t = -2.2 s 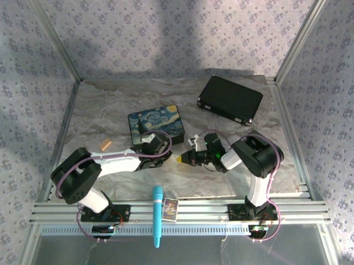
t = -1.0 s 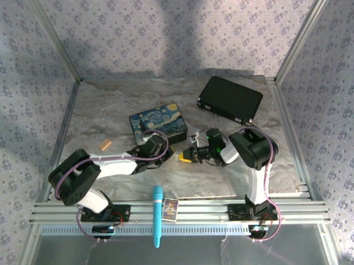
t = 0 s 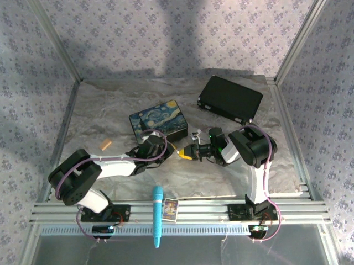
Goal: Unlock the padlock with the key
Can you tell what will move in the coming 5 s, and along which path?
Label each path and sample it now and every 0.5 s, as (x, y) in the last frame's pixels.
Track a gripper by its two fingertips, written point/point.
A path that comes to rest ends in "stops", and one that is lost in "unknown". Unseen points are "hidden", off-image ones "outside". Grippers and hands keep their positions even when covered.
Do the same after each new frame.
robot's right gripper: (179, 154)/(179, 154) (180, 153)/(180, 153) (180, 151)/(180, 151) (180, 150)/(180, 150) (179, 148)/(179, 148) (180, 147)/(180, 147) (179, 145)/(179, 145) (179, 146)/(179, 146) (178, 147)/(178, 147) stops

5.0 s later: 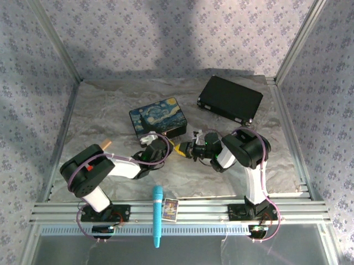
small brass padlock: (171, 144) (170, 145) (169, 146) (171, 147) (171, 147) (171, 147) (171, 147) (172, 146) (172, 146) (169, 149) (165, 151)
small silver key: (175, 149) (175, 149) (175, 151) (176, 152) (176, 152) (176, 152) (176, 151) (178, 151) (178, 151) (174, 153) (169, 157)
robot's left gripper: (170, 144)/(171, 144) (169, 145)/(170, 145) (170, 146)/(170, 146) (172, 148)/(172, 147) (172, 148)/(172, 148) (173, 149)/(173, 148) (173, 148)/(173, 148) (173, 148)/(174, 147) (173, 148)/(174, 147) (172, 149)/(173, 149) (166, 152)/(166, 152)
robot's right gripper: (175, 148)/(175, 149) (174, 146)/(175, 149) (181, 152)/(185, 151) (175, 159)/(179, 153) (177, 155)/(178, 154) (176, 153)/(178, 151) (177, 151)/(177, 151) (178, 151)/(180, 150) (179, 149)/(181, 148) (180, 144)/(184, 143) (180, 140)/(188, 138)

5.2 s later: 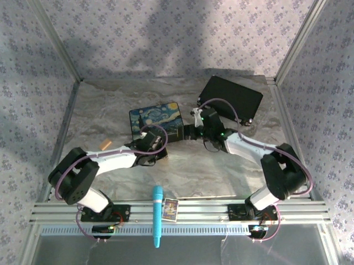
small silver key: (167, 158) hidden hidden hidden hidden hidden (158, 161) hidden hidden hidden hidden
robot's left gripper: (163, 153)/(164, 152) (163, 152)/(166, 151) (158, 155)/(162, 154) (154, 158)/(159, 158) (156, 160)/(160, 160) (151, 152)/(171, 152) (121, 140)/(142, 137) (123, 145)/(144, 142) (126, 147)/(146, 144) stops
robot's right gripper: (179, 131)/(190, 129) (176, 129)/(186, 128) (176, 129)/(185, 128) (175, 130)/(184, 129) (175, 130)/(184, 129) (177, 127)/(192, 127) (165, 144)/(181, 141) (158, 157)/(169, 155) (156, 155)/(164, 153) (160, 156)/(169, 154) (165, 157)/(173, 156)

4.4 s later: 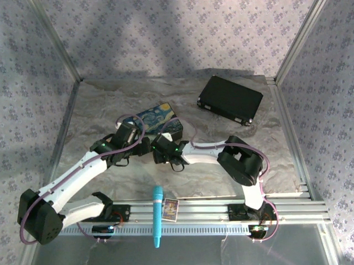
Starry Night patterned box: (152, 127) (153, 126) (153, 126) (152, 126) (151, 125) (149, 124) (146, 123) (145, 122) stops
small brass padlock: hidden hidden (164, 153) hidden hidden hidden (166, 150) (170, 146) (173, 144) hidden hidden
robot's left gripper: (125, 147)/(145, 144) (126, 147)/(146, 144) (131, 136)/(152, 141) (142, 138)/(153, 146) (144, 140)/(150, 145) (145, 140)/(151, 146) (146, 140)/(152, 145) (148, 138)/(154, 144) stops
robot's right gripper: (158, 156)/(168, 154) (164, 157)/(172, 155) (168, 156)/(172, 156) (169, 156)/(172, 155) (167, 154)/(170, 154) (166, 150)/(168, 151) (165, 147)/(167, 148) (165, 141)/(167, 143) (167, 136)/(169, 137) (165, 134)/(167, 135) (173, 135)/(175, 136)

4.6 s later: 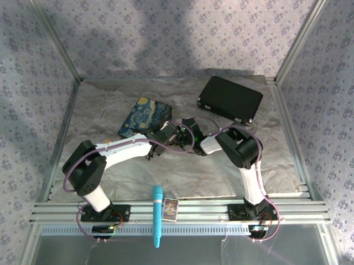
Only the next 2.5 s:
Starry Night patterned box: (145, 122) (142, 121) (139, 121) (136, 120) stops
robot's left gripper: (150, 138)/(156, 143) (144, 138)/(152, 145) (130, 138)/(145, 146) (117, 135)/(133, 141) (118, 126)/(136, 131) (105, 131)/(127, 130)
robot's right gripper: (166, 133)/(167, 135) (174, 137)/(176, 138) (184, 147)/(186, 147) (187, 153)/(190, 153) (184, 155)/(198, 154) (206, 129)/(226, 127)

